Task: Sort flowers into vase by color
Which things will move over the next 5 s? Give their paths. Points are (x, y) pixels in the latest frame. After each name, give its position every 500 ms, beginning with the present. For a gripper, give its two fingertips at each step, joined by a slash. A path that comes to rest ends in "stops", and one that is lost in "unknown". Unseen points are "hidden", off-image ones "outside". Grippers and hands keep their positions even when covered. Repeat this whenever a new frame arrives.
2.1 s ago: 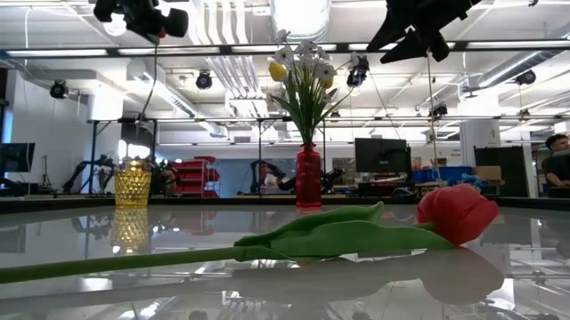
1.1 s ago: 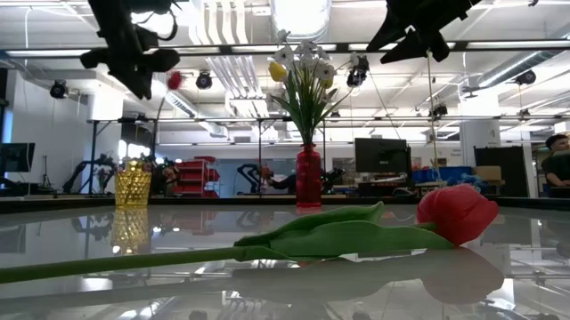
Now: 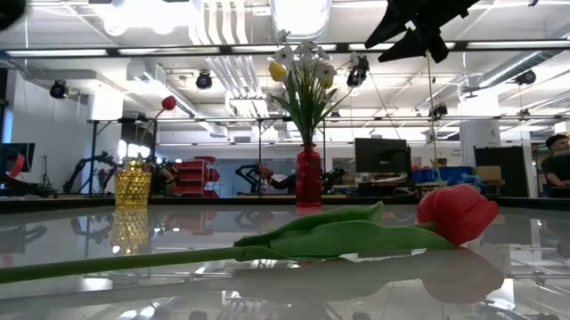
red tulip with green leaves: (325, 236) (325, 236) (329, 235) (334, 234) (338, 233) stops
blue flower bunch: hidden hidden hidden hidden (50, 99) (149, 52) (163, 39) (156, 58) (152, 80) (146, 101) (143, 114)
robot's left gripper: outside outside outside outside outside (151, 67)/(151, 67) (167, 70)/(167, 70) (155, 89)/(155, 89) (151, 94)/(151, 94) (144, 118)/(144, 118) (129, 135)/(138, 136)
robot's right gripper: (365, 57)/(377, 69) (365, 57)/(377, 69) (367, 57)/(378, 69) (367, 56)/(378, 69) (366, 46)/(377, 60) (371, 20)/(382, 34) (371, 15)/(382, 28) (370, 14)/(381, 29) (371, 15)/(382, 29) (371, 17)/(382, 29) (374, 22)/(384, 34)

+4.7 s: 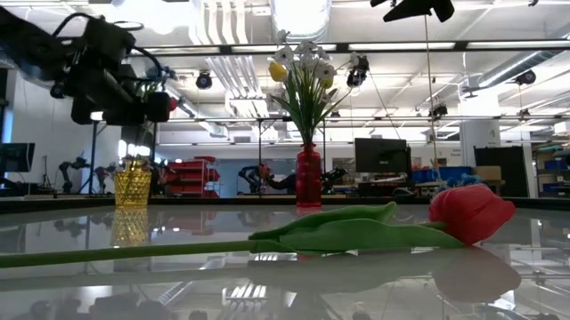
red tulip with green leaves: (338, 233) (338, 233) (338, 233) (338, 233) (338, 233) (338, 233) (335, 232) (305, 147) (252, 59) (198, 31) (169, 42)
blue flower bunch: (144, 108) (142, 117) (148, 119) stops
robot's left gripper: (142, 124)/(143, 124) (112, 130)/(125, 132) (97, 87)/(104, 79) (91, 29)/(87, 9) (72, 19)/outside (294, 160)/(321, 143) (351, 257)/(379, 266) (331, 160)/(331, 160) (268, 40)/(268, 40) (210, 8)/(210, 8) (170, 12)/(170, 12)
robot's right gripper: (372, 17)/(382, 29) (374, 23)/(385, 34) (374, 24)/(385, 33) (368, 21)/(372, 35) (378, 16)/(376, 42) outside/(381, 26) outside outside outside outside outside

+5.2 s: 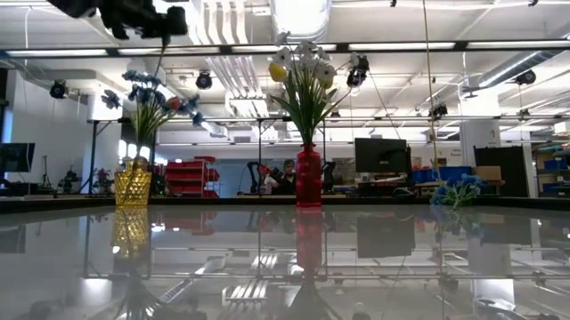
red tulip with green leaves: (163, 52) (151, 93) (153, 110) (154, 119) (150, 120) stops
blue flower bunch: (458, 193) (458, 193) (458, 193) (458, 193) (458, 193) (458, 193) (458, 193) (457, 192) (439, 153) hidden hidden
robot's left gripper: (171, 32)/(171, 32) (163, 70)/(163, 70) (166, 88)/(166, 88) (167, 96)/(170, 97) (154, 78)/(161, 76) (136, 13)/(141, 8) outside outside outside outside outside
robot's right gripper: outside outside outside outside (375, 25)/(396, 35) (416, 122)/(450, 122) (441, 184)/(473, 185) (451, 215)/(470, 214) (444, 194)/(444, 194) (406, 75)/(407, 75) outside

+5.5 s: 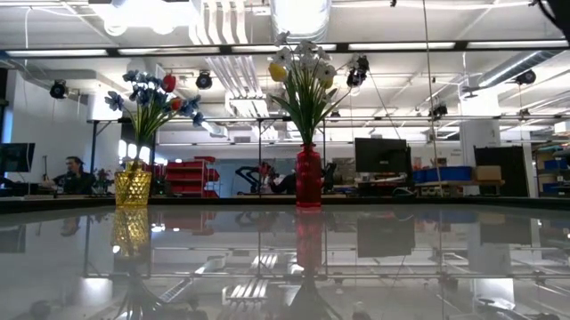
blue flower bunch: hidden (239, 2) (240, 1) hidden hidden (124, 34) (116, 64) (116, 80) (115, 98) (111, 103) (105, 114)
robot's left gripper: outside outside outside outside (151, 18)/(151, 18) (131, 33)/(131, 33) (125, 62)/(125, 62) (124, 88)/(124, 88) (122, 111)/(125, 110) (99, 108)/(116, 104) (89, 47)/(101, 27)
robot's right gripper: outside outside outside outside outside outside outside outside outside outside/(276, 9) outside

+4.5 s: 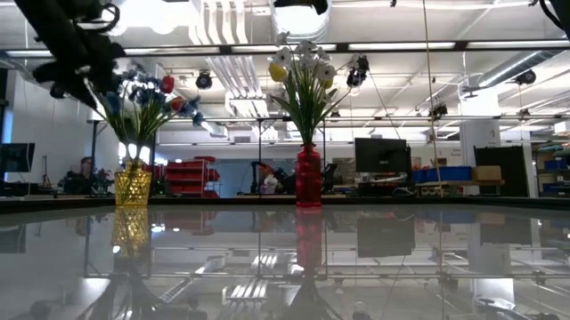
blue flower bunch: (111, 103) (105, 114) stops
robot's left gripper: (99, 108)/(116, 104) (89, 47)/(101, 27) (112, 33)/(117, 7) (142, 47)/(147, 25) (192, 53)/(193, 37) (201, 40)/(201, 23) (200, 50)/(196, 37) (176, 99)/(166, 82) (163, 109)/(154, 98) (159, 110)/(152, 99) (160, 114)/(153, 103)
robot's right gripper: outside/(276, 9) outside outside outside outside/(396, 1) (414, 14)/(401, 43) (446, 57)/(428, 80) (451, 82)/(432, 102) (451, 91)/(432, 111) stops

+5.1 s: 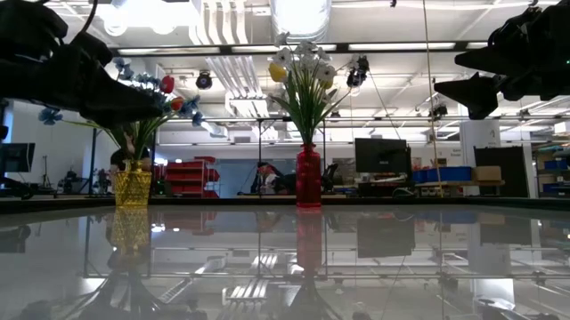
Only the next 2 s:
robot's left gripper: (160, 115)/(153, 104) (161, 118)/(153, 108) (161, 121)/(154, 112) (161, 124)/(153, 115) (161, 126)/(154, 117)

